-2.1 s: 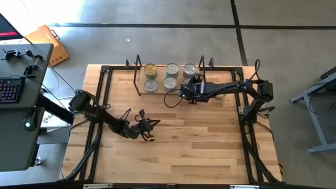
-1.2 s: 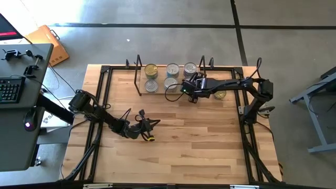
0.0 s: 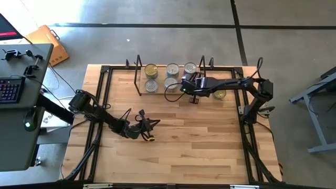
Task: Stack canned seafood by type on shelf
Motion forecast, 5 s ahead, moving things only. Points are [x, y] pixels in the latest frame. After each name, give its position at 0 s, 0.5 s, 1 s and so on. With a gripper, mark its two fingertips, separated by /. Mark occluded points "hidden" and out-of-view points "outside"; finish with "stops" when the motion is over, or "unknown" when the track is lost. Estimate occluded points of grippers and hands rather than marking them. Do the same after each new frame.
gold-lidded flat can: [219, 93] [219, 93] [219, 93] [219, 93] [219, 93] [211, 107] [203, 120] [183, 122] [164, 123] [157, 124] [158, 125]
robot's left gripper: [160, 121]/[160, 121] [160, 121]/[160, 121] [160, 122]/[160, 122] [160, 122]/[160, 122] [161, 121]/[161, 121] [161, 122]/[161, 122] [168, 131]/[168, 131] [164, 130]/[164, 130] [154, 132]/[154, 133] [158, 127]/[158, 133] [159, 131]/[159, 132]
robot's right gripper: [194, 88]/[194, 86] [194, 85]/[194, 84] [198, 107]/[198, 106] [221, 102]/[223, 101] [220, 92]/[221, 92] [219, 98]/[219, 98] [208, 119]/[208, 119] [175, 122]/[175, 122] [164, 121]/[164, 121] [174, 124]/[174, 124] [174, 125]/[174, 125]

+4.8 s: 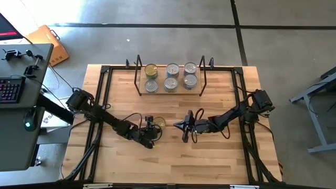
gold-lidded flat can: [159, 124] [158, 127] [152, 110] [155, 91] [153, 83] [152, 82] [150, 81] [150, 81] [150, 81] hidden [148, 83]
robot's left gripper: [158, 130]/[158, 131] [158, 133]/[158, 133] [155, 119]/[155, 119] [155, 95]/[155, 95] [154, 89]/[154, 89] [153, 89]/[153, 89] [152, 84]/[152, 84] [151, 81]/[152, 84] [151, 88]/[152, 91] [155, 72]/[155, 72] [154, 71]/[154, 71]

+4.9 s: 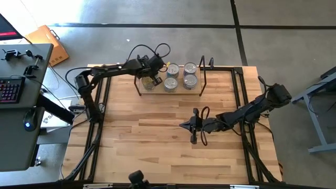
robot's left gripper: [155, 70]/[155, 70] [152, 70]/[152, 70] [152, 74]/[152, 74] [155, 72]/[155, 72] [146, 83]/[146, 83] [152, 83]/[152, 83] [149, 82]/[149, 82] [151, 83]/[151, 83] [159, 85]/[159, 85] [171, 81]/[171, 81] [175, 83]/[175, 83]
robot's right gripper: [180, 125]/[180, 125] [180, 125]/[180, 125] [180, 126]/[180, 126] [180, 124]/[180, 124] [180, 124]/[180, 124] [180, 124]/[180, 124] [180, 124]/[180, 124] [180, 124]/[180, 124] [188, 122]/[188, 122] stops

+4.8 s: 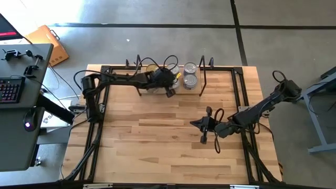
robot's left gripper: [173, 82]/[173, 82] [174, 81]/[174, 81] [174, 83]/[174, 83] [171, 82]/[171, 82] [174, 86]/[174, 86] [166, 115]/[166, 115] [149, 119]/[149, 119] [145, 119]/[145, 119] stops
robot's right gripper: [190, 123]/[190, 123] [190, 122]/[190, 122] [191, 121]/[191, 121] [191, 121]/[191, 121] [192, 119]/[192, 119] [185, 104]/[185, 104] [184, 83]/[184, 83] [191, 85]/[191, 85] [197, 83]/[197, 83] [192, 81]/[192, 81] [190, 80]/[190, 80]

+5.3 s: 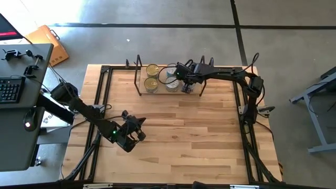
robot's left gripper: [146, 118]/[146, 118] [146, 119]/[146, 119] [146, 119]/[146, 119] [146, 119]/[146, 119] [149, 117]/[149, 117] [159, 114]/[159, 114] [159, 117]/[159, 117] [157, 119]/[157, 119] [139, 104]/[139, 104] [134, 104]/[134, 104] [133, 105]/[133, 105]
robot's right gripper: [188, 80]/[188, 80] [186, 89]/[186, 89] [195, 85]/[195, 85] [187, 86]/[187, 86] [186, 123]/[186, 123] [192, 125]/[192, 125] [208, 118]/[208, 118] [214, 120]/[214, 120] stops

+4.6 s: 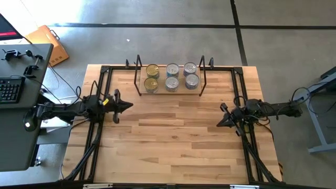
robot's right gripper: [216, 125]/[216, 125] [213, 118]/[213, 118] [211, 107]/[211, 107] stops

